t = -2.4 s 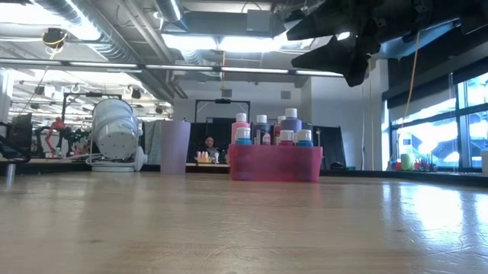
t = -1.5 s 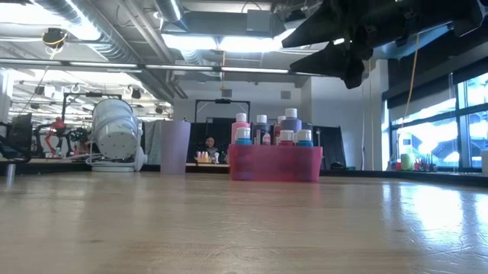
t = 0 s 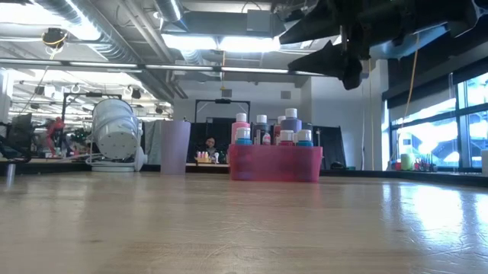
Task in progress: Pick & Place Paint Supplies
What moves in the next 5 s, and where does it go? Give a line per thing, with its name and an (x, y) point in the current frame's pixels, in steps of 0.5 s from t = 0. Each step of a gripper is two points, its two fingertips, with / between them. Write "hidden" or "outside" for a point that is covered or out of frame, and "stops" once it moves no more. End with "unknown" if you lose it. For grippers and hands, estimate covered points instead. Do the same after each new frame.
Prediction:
thin black paintbrush: hidden hidden hidden hidden hidden hidden hidden (34, 32) (75, 27) (137, 27) (170, 20)
robot's left gripper: outside outside outside outside outside outside outside (7, 72)/(7, 72) (88, 57)/(88, 57) (132, 26)/(132, 26) (148, 10)/(148, 10)
robot's right gripper: (279, 42)/(287, 67) (277, 46)/(286, 70) (277, 46)/(287, 70) (277, 45)/(286, 69) (277, 45)/(286, 69) (277, 45)/(286, 69) (275, 22)/(279, 54) outside/(260, 38) outside/(207, 31) (195, 49)/(214, 69) (181, 13)/(199, 46)

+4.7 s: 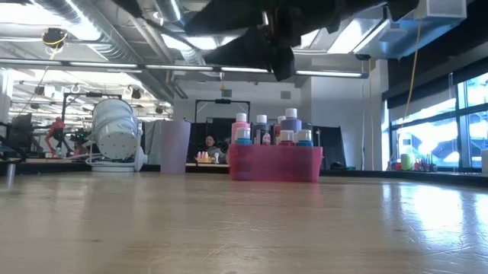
thin black paintbrush: (160, 28) (177, 14) (181, 11) (184, 11) (185, 13) (184, 13) hidden hidden hidden hidden hidden
robot's left gripper: (139, 20)/(139, 20) (155, 0)/(155, 0) outside outside outside outside outside outside outside outside outside
robot's right gripper: (187, 34)/(206, 60) (181, 14)/(199, 47) (185, 24)/(198, 48) (190, 40)/(192, 45) (195, 50)/(196, 51) (194, 49)/(195, 50) (199, 45)/(200, 46) outside outside outside outside

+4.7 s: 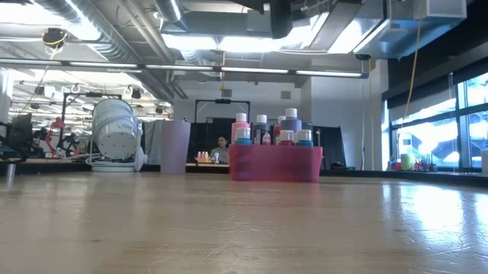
robot's left gripper: outside outside outside outside outside outside outside (160, 29)/(161, 29) (176, 57)/(177, 57) (178, 97)/(179, 97) (176, 116)/(176, 116)

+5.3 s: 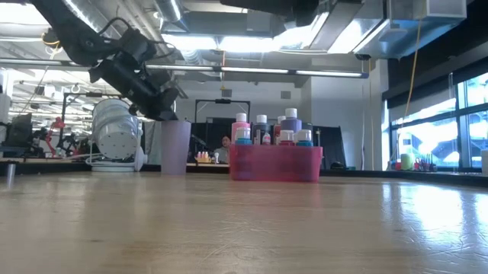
robot's left gripper: (177, 123)/(179, 122) (176, 119)/(182, 118) (176, 73)/(181, 68) (128, 36)/(129, 28) (103, 11)/(103, 11) (128, 27)/(128, 27) (136, 54)/(136, 54) (137, 75)/(137, 75) (139, 88)/(139, 88) (140, 94)/(140, 93) (138, 94)/(138, 93)
robot's right gripper: outside outside/(222, 5) outside/(222, 6) outside outside outside outside outside (376, 38)/(376, 38) (364, 57)/(364, 57) (376, 57)/(376, 57)

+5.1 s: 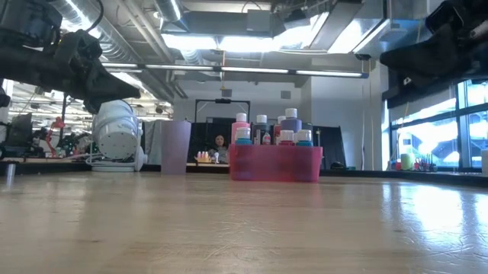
robot's right gripper: (378, 57)/(378, 57) (388, 76)/(388, 76) (405, 75)/(405, 75) (426, 66)/(426, 66) (403, 72)/(403, 72) (402, 60)/(402, 61) (399, 54)/(399, 54) (397, 64)/(397, 64) stops

